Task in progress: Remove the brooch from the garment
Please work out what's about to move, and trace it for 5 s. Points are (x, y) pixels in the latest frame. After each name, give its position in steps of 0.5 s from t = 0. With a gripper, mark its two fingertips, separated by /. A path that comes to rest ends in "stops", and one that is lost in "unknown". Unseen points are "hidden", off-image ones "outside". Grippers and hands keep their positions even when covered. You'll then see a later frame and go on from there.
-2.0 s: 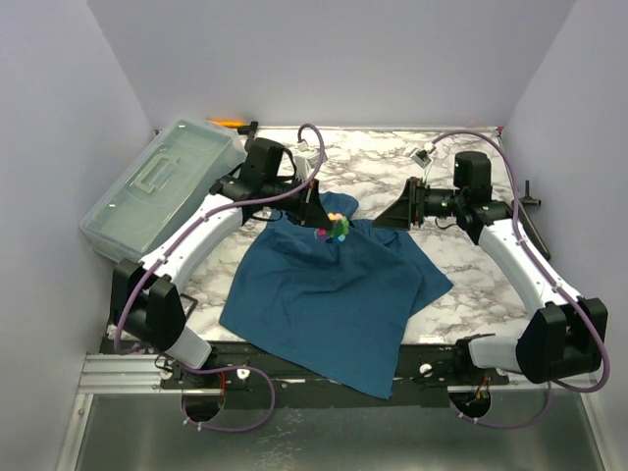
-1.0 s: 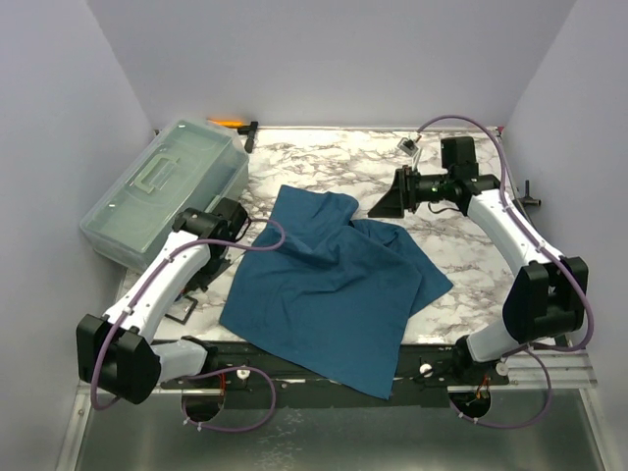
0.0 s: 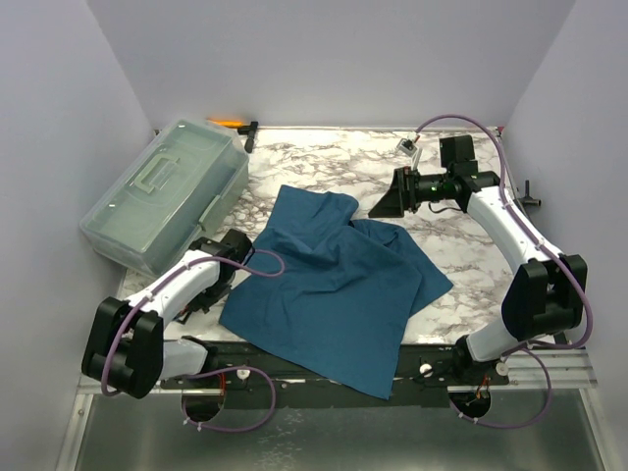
multicoloured flower brooch: hidden (185, 303) (190, 296) (201, 285) hidden hidden hidden hidden hidden hidden (209, 287)
robot's left gripper: (187, 308)/(187, 309) (189, 306)/(189, 306) (198, 297)/(198, 297) (210, 288)/(210, 288) (230, 274)/(230, 274) (230, 256)/(231, 256) (218, 266)/(218, 266) (213, 271)/(213, 271) (211, 271)/(211, 272) (209, 274)/(211, 277) (209, 277)/(217, 289)

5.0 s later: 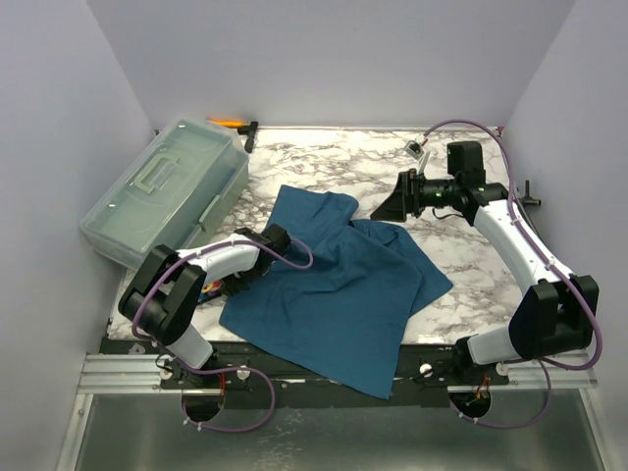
blue T-shirt: (329, 286) (329, 286) (329, 286) (329, 286) (329, 286) (329, 286) (332, 275) (339, 262) (346, 249) stops
robot's left gripper: (209, 277)/(217, 289) (211, 280)/(222, 295) (215, 266)/(234, 291) (253, 231)/(275, 257) (284, 199)/(299, 218) (294, 196)/(306, 210) (276, 195)/(280, 199) (274, 182)/(277, 185) (269, 168)/(272, 171) (263, 159)/(286, 175) (277, 181)/(300, 196)
robot's right gripper: (372, 215)/(381, 210) (372, 215)/(382, 210) (373, 217)/(383, 212) (385, 228)/(400, 221) (395, 239)/(410, 233) (396, 240)/(408, 235) (431, 231)/(432, 231) (448, 207)/(448, 206) (457, 182)/(457, 181) (452, 171)/(473, 164) (441, 225)/(460, 218)

